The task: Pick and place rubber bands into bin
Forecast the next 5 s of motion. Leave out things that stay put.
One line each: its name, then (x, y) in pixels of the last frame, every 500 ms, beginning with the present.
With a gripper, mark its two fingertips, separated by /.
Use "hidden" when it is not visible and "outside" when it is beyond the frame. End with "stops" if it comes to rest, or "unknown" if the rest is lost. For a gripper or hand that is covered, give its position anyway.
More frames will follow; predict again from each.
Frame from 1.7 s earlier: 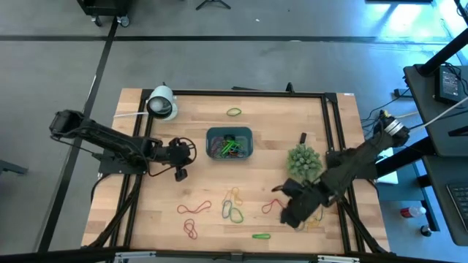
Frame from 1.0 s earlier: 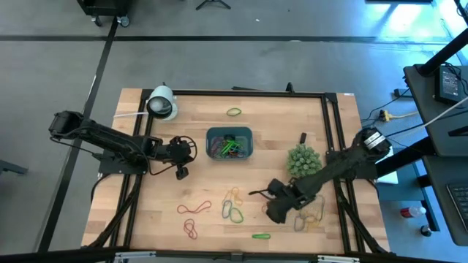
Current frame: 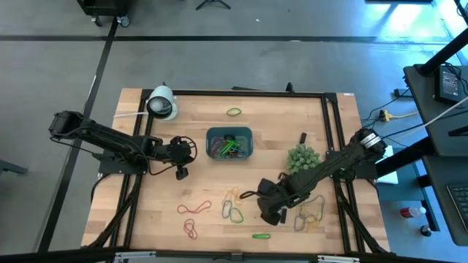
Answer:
long red rubber band: (194, 207) (194, 207) (194, 207) (194, 207) (194, 207) (194, 207) (194, 207) (194, 207) (194, 207) (194, 207) (202, 189)
robot's left gripper: (194, 160)/(194, 160) (196, 160)/(196, 160) (196, 160)/(196, 160) (196, 160)/(196, 160) (196, 160)/(196, 160) (196, 160)/(196, 160) (198, 159)/(198, 159) (199, 167)/(199, 167) (192, 196)/(192, 199) (187, 206)/(187, 211) (186, 208)/(186, 209)
robot's right gripper: (270, 201)/(271, 201) (243, 153)/(243, 153) (230, 134)/(230, 134) (232, 143)/(233, 140) (238, 140)/(241, 134) (246, 155)/(247, 152) (256, 180)/(256, 180) (253, 184)/(253, 183) (256, 187)/(256, 187) stops

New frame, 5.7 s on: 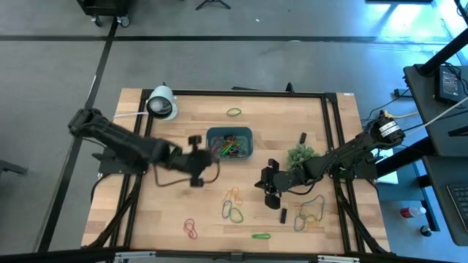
long red rubber band: (215, 158) (228, 141) hidden hidden (226, 142) stops
robot's left gripper: (212, 161)/(212, 161) (226, 135)/(226, 135) (226, 141)/(226, 144) (209, 138)/(210, 143) (197, 162)/(197, 162) (199, 159)/(199, 159) stops
robot's right gripper: (255, 187)/(255, 187) (255, 187)/(255, 187) (255, 187)/(255, 187) (255, 187)/(255, 187) (259, 186)/(259, 186) (295, 209)/(295, 208) (304, 217)/(307, 215) (303, 219)/(304, 218) (304, 223)/(304, 223) (307, 217)/(309, 216) (311, 202)/(315, 200)

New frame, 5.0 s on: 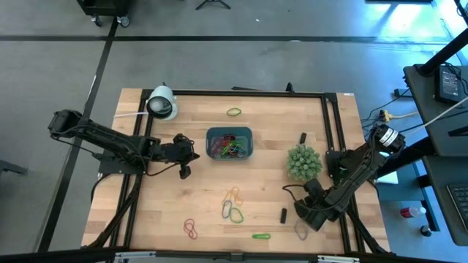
robot's right gripper: (311, 202)/(315, 200) (306, 211)/(311, 208) (305, 214)/(310, 211) (308, 213)/(310, 211) (310, 213)/(310, 213) (314, 195)/(314, 194) (300, 181)/(300, 181) (260, 154)/(260, 154) (236, 135)/(236, 135) (239, 142)/(240, 140) (242, 146)/(245, 140)

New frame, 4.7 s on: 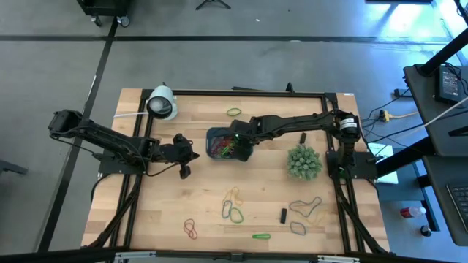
coiled red rubber band: (190, 229) (190, 229) (190, 229) (190, 229) (190, 229) (190, 229) (190, 229) (191, 229) (195, 216) (211, 186) (224, 143)
robot's left gripper: (200, 156)/(200, 156) (200, 156)/(200, 156) (199, 163)/(199, 163) (197, 178)/(197, 179) (194, 205)/(193, 207) (190, 219)/(188, 225) (191, 223)/(190, 230) (189, 227)/(189, 227) (188, 219)/(188, 219) (205, 187)/(205, 187) (226, 142)/(226, 142)
robot's right gripper: (240, 143)/(242, 139) (243, 149)/(245, 143) (244, 171)/(244, 169) (245, 178)/(245, 178) stops

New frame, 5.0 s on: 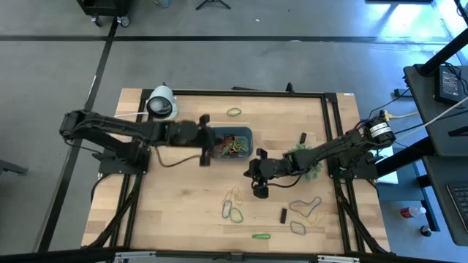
robot's left gripper: (226, 142)/(226, 142) (239, 134)/(239, 134) (239, 142)/(239, 144) (226, 132)/(227, 138) (201, 151)/(201, 151) (194, 159)/(194, 159) stops
robot's right gripper: (244, 176)/(244, 175) (244, 176)/(244, 175) (244, 176)/(244, 175) (244, 176)/(244, 175) (241, 173)/(241, 173) (255, 200)/(255, 200) (259, 239)/(260, 238) (255, 237)/(257, 232) (253, 239)/(255, 233) (255, 235)/(255, 234) (254, 207)/(254, 207)

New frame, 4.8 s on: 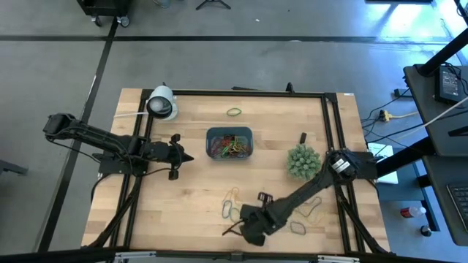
robot's left gripper: (194, 159)/(194, 159) (194, 159)/(194, 159) (194, 159)/(194, 159) (193, 160)/(193, 160) (193, 159)/(193, 160) (194, 159)/(194, 159) (198, 168)/(198, 168) (220, 186)/(220, 188) (233, 192)/(231, 199) (232, 186)/(231, 192) (231, 192)/(231, 193)
robot's right gripper: (255, 220)/(255, 220) (245, 177)/(245, 177) (238, 137)/(238, 137) (238, 143)/(240, 141) (238, 148)/(242, 143) (248, 182)/(248, 182) (255, 210)/(255, 209) (255, 207)/(255, 207) (256, 212)/(256, 211) stops

